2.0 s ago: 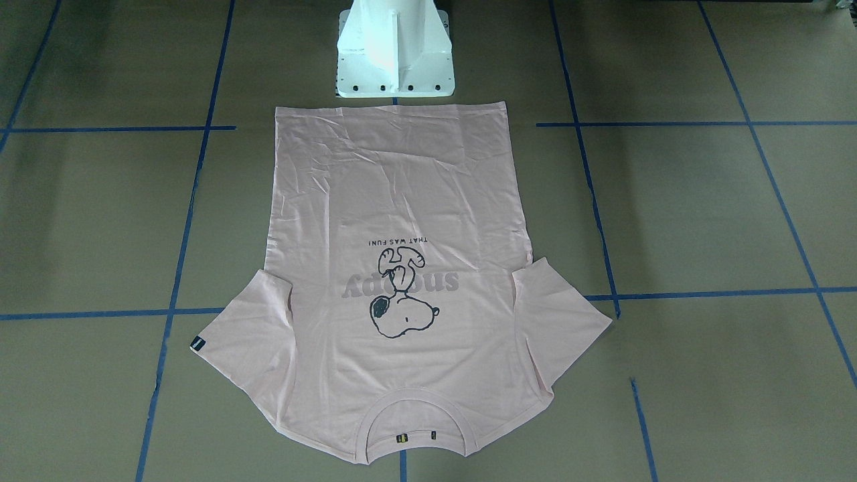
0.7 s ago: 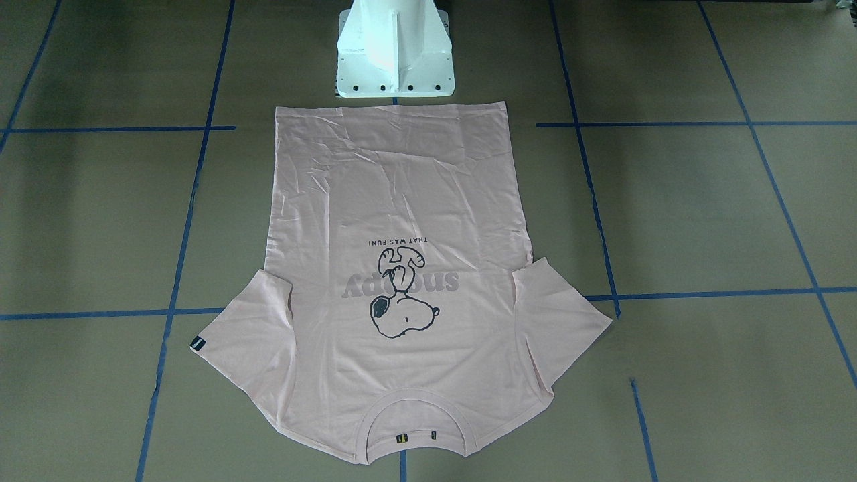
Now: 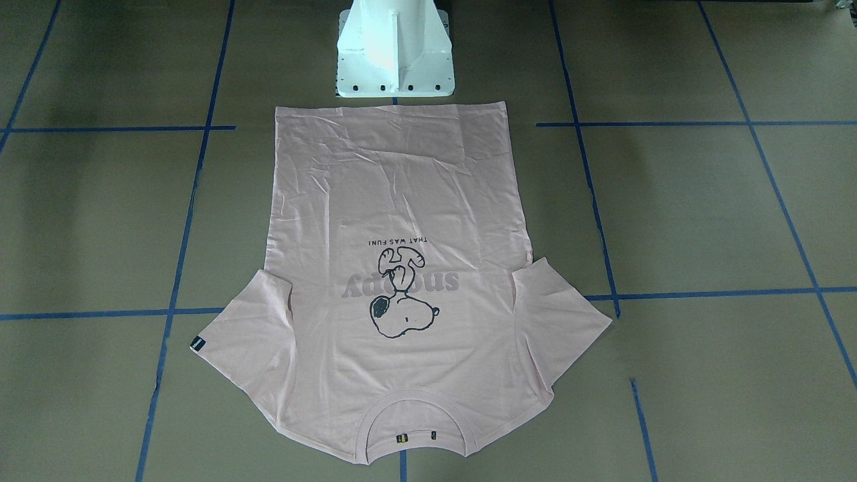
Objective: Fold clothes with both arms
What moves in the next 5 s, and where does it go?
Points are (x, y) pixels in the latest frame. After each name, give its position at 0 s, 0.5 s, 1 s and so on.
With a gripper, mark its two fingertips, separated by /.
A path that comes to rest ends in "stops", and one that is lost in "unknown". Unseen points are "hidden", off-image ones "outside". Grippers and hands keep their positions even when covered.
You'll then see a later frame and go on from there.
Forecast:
robot's left gripper: outside outside/(807, 261) (814, 307)/(752, 278) (796, 315)/(733, 286) stops
robot's right gripper: outside outside (33, 320)/outside (177, 338)/(118, 343) (211, 346)/(166, 350) (211, 351)/(178, 353) (210, 348)/(178, 349) (217, 343)/(186, 344) (215, 344)/(190, 345) (214, 345)/(195, 345) (214, 346)/(213, 346)

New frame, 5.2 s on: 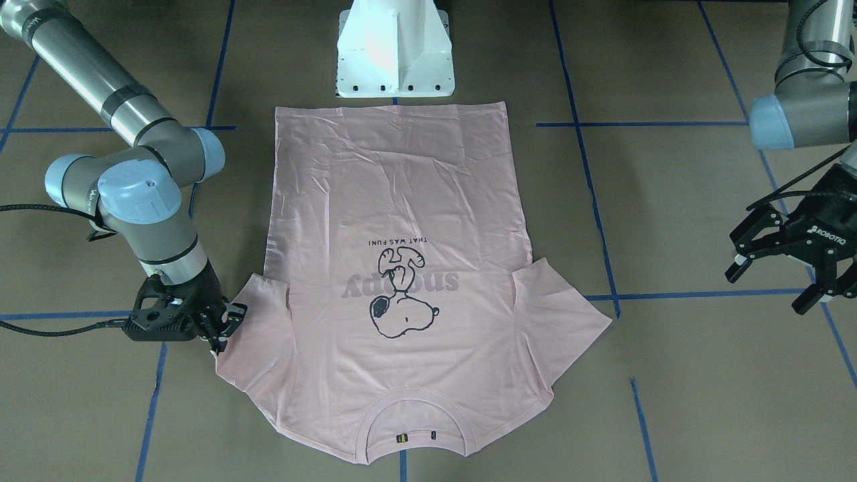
robot's left gripper: (794, 310)/(731, 281) (794, 310)/(731, 281) (794, 310)/(731, 281) (790, 311)/(727, 283) (735, 326)/(678, 310) (683, 340)/(633, 334) (638, 328)/(597, 325) (630, 328)/(595, 325) (618, 325)/(587, 322) (614, 325)/(588, 322) (608, 324)/(590, 322)
robot's right gripper: (223, 349)/(222, 349) (292, 345)/(291, 345) (326, 338)/(324, 338) (353, 341)/(321, 338) (290, 368)/(224, 374) (175, 369)/(104, 385) (164, 366)/(93, 382) stops

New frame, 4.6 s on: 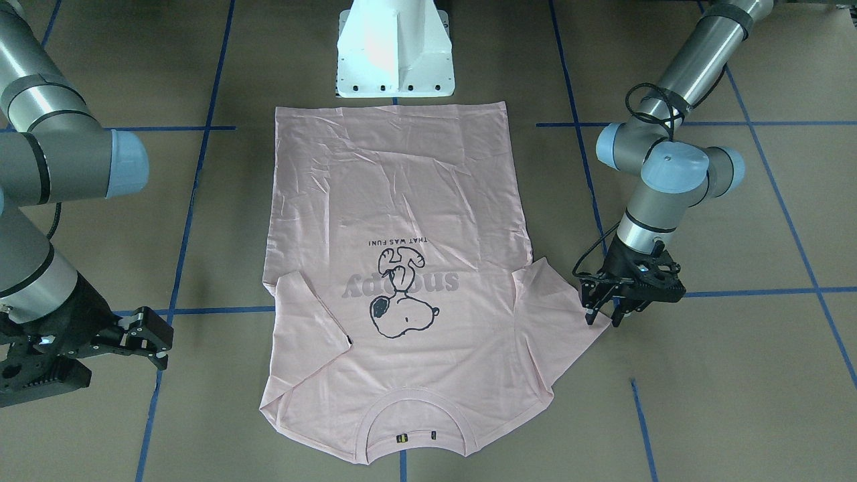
robot's left gripper: (613, 325)/(588, 322) (605, 324)/(591, 323) (592, 321)/(592, 321) (555, 319)/(554, 319) (495, 328)/(495, 328) (490, 329)/(477, 331) (485, 253)/(437, 249) (477, 168)/(430, 157) (485, 126)/(445, 121) (516, 116)/(481, 114) (513, 114)/(485, 114)
robot's right gripper: (163, 366)/(91, 382) (163, 366)/(91, 382) (163, 366)/(91, 382) (164, 366)/(92, 382) (165, 366)/(94, 382) (168, 358)/(97, 375) (232, 284)/(170, 293) (301, 165)/(253, 164) (331, 111)/(290, 111) (334, 102)/(295, 103) (335, 101)/(295, 103)

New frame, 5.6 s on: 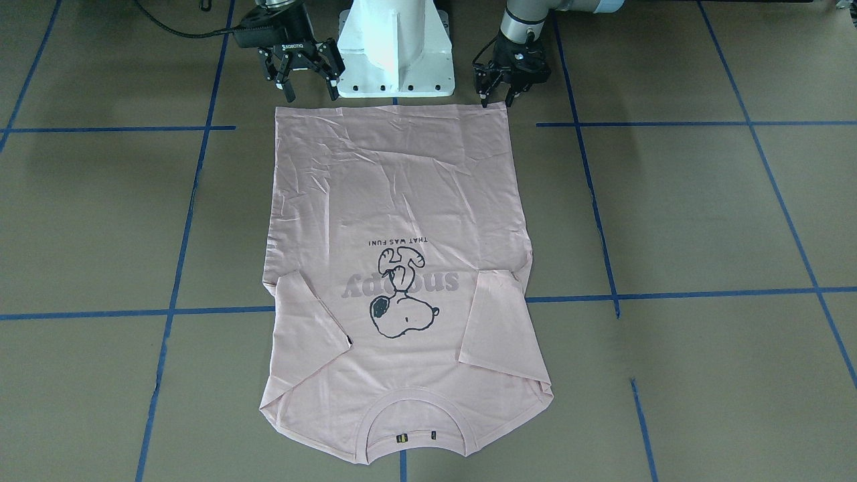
robot's left gripper: (506, 107)/(483, 107) (503, 108)/(484, 109) (497, 109)/(489, 109) (493, 110)/(493, 110) (493, 111)/(492, 111) (487, 110)/(486, 110) (484, 109)/(483, 109) (483, 108)/(482, 108) (483, 108)/(482, 108) (481, 107)/(480, 107) (473, 88)/(473, 88)
robot's right gripper: (335, 101)/(295, 103) (336, 100)/(296, 102) (337, 100)/(296, 102) (323, 107)/(284, 107) (294, 112)/(262, 109) (296, 114)/(270, 111) (301, 119)/(275, 116) (299, 120)/(274, 117) (292, 120)/(284, 119) (289, 120)/(288, 120) (285, 114)/(284, 114)

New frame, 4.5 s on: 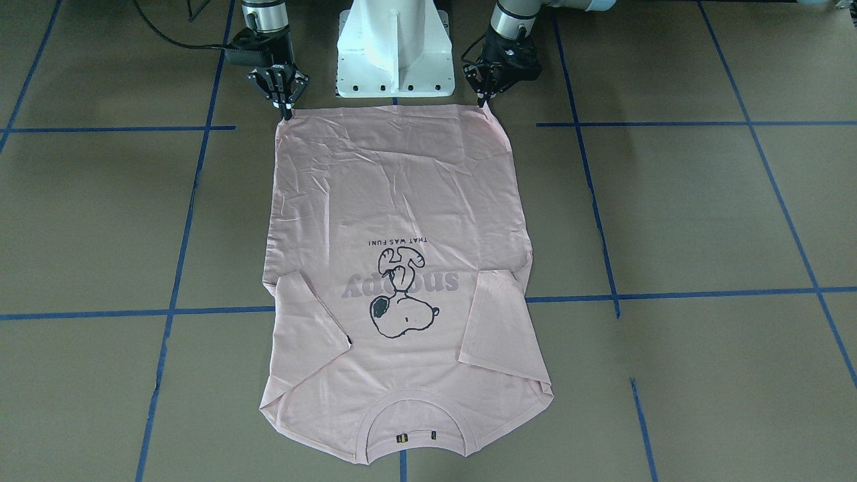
pink Snoopy T-shirt: (400, 284) (399, 269) (397, 253) (398, 216) (400, 200) (403, 232) (406, 255) (408, 259) (408, 262) stops
robot's left gripper: (481, 107)/(480, 107) (473, 88)/(473, 88) (466, 54)/(465, 54) outside (460, 27)/(459, 27) (486, 107)/(485, 107) (526, 198)/(525, 198) (542, 275)/(541, 275) (548, 303)/(547, 304) (553, 305)/(543, 306) (571, 262)/(529, 257)
robot's right gripper: (289, 120)/(288, 120) (285, 114)/(284, 114) (281, 92)/(280, 92) (289, 22)/(288, 22) (288, 59)/(287, 59) (278, 132)/(277, 132) (271, 227)/(270, 227) (282, 322)/(281, 322) (270, 347)/(270, 347) (283, 351)/(262, 344) (304, 327)/(248, 321)

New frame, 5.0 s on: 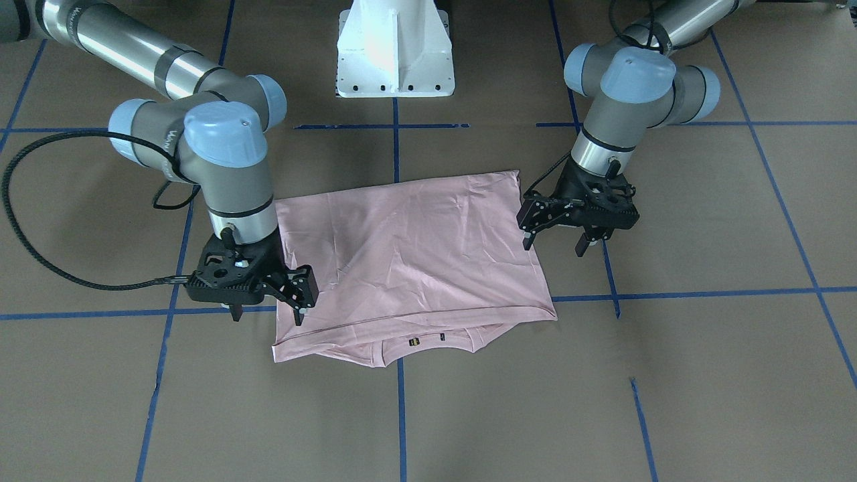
pink Snoopy T-shirt: (408, 268) (408, 268) (408, 268) (408, 268) (408, 268) (408, 267) (418, 273) (452, 295) (464, 311) (474, 327) (484, 343)
robot's left gripper: (572, 257)/(528, 251) (542, 204)/(507, 201) (518, 187)/(493, 185) (521, 184)/(496, 182) (513, 180)/(496, 178) (501, 175)/(500, 175) (523, 192)/(522, 192) (592, 279)/(590, 279) (619, 398)/(618, 398) (651, 420)/(628, 416) (691, 409)/(631, 393)
robot's right gripper: (300, 324)/(243, 320) (264, 310)/(204, 313) (261, 309)/(201, 312) (260, 309)/(200, 312) (260, 310)/(200, 312) (259, 310)/(199, 313) (258, 310)/(198, 313) (259, 310)/(198, 313) (259, 310)/(199, 313) (266, 309)/(206, 310) (323, 294)/(274, 289)

